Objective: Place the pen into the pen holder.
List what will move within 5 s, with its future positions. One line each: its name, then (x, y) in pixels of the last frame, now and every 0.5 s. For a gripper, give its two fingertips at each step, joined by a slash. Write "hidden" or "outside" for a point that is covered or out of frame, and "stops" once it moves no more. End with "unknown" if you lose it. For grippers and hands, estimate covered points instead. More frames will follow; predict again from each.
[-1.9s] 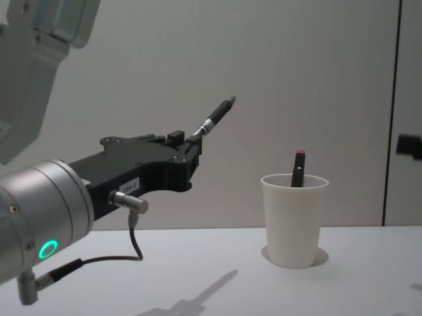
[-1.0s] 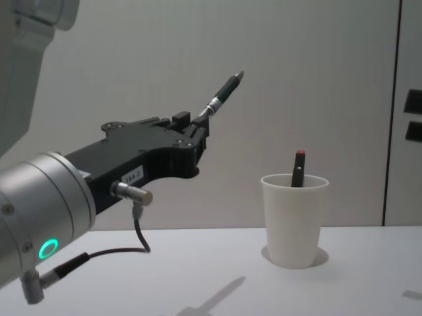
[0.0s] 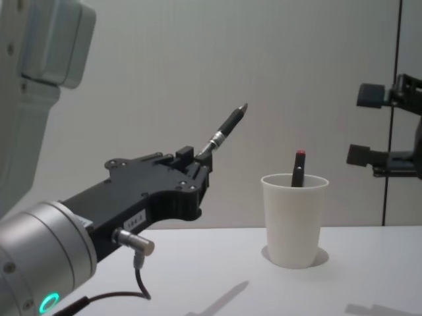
black and silver pen: (206, 151) (208, 155) (216, 152) (224, 149) (231, 146) (233, 148) stops
left gripper: (189, 151)/(208, 158) (191, 157)/(209, 163) (199, 153)/(217, 159) (207, 149)/(226, 155) (215, 145)/(234, 151) (216, 146)/(236, 153) stops
right gripper: (361, 95)/(351, 155) (353, 90)/(341, 153) (329, 85)/(319, 148) (304, 79)/(297, 142) (280, 74)/(275, 136) (260, 71)/(255, 134) (246, 78)/(244, 138) (240, 87)/(240, 144) (236, 92)/(238, 148) (238, 93)/(241, 147) (240, 98)/(243, 142)

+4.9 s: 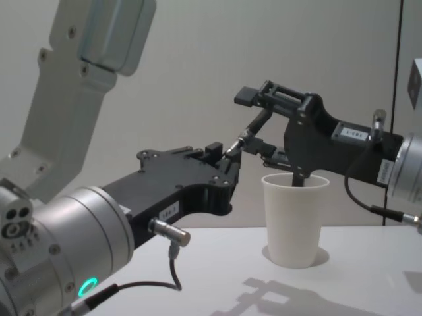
black and silver pen: (234, 149) (235, 149) (235, 149) (235, 149) (235, 149) (236, 151) (237, 152) (244, 141) (266, 113) (308, 75) (325, 64)
left gripper: (218, 147)/(237, 154) (218, 148)/(237, 154) (218, 148)/(237, 155) (218, 148)/(237, 155) (218, 148)/(237, 155) (212, 145)/(245, 156) (200, 142)/(259, 160) (193, 141)/(266, 163) stops
right gripper: (239, 96)/(243, 144) (243, 107)/(245, 134) (245, 114)/(246, 128) (245, 114)/(246, 128) (245, 115)/(246, 128) (245, 116)/(246, 129) (245, 116)/(247, 130) (252, 104)/(254, 117) (274, 74)/(276, 87) (312, 37)/(316, 49) (323, 27)/(329, 34)

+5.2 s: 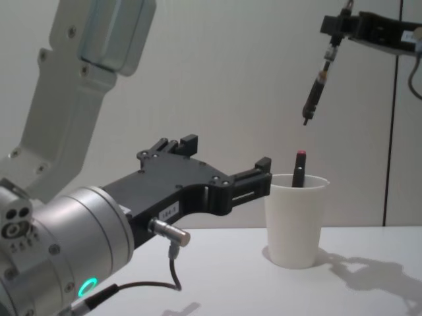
black and silver pen: (328, 61) (322, 83) (318, 101) (307, 133) (311, 207) (306, 208) stops
left gripper: (193, 141)/(266, 163) (193, 141)/(266, 163) (193, 141)/(266, 163) (193, 141)/(266, 163) (193, 141)/(266, 163) (193, 141)/(266, 163) (193, 141)/(266, 163) (192, 140)/(265, 162) (173, 140)/(241, 160) (152, 138)/(215, 157) (148, 137)/(210, 157)
right gripper: (325, 24)/(331, 29) (315, 50)/(321, 52) (309, 71)/(316, 72) (299, 100)/(306, 101) (285, 115)/(307, 113) (276, 118)/(314, 114) (304, 103)/(347, 99) (354, 99)/(399, 99) (373, 110)/(421, 108) (366, 135)/(420, 129) (363, 160)/(421, 152)

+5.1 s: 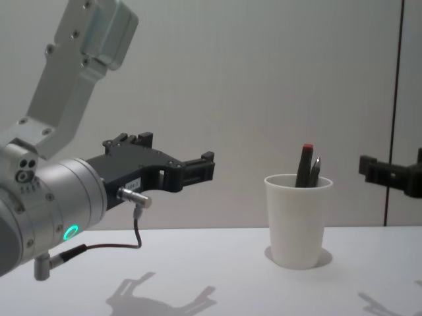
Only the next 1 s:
right gripper: (363, 165)/(421, 156) (364, 173)/(421, 164) (364, 174)/(421, 165)

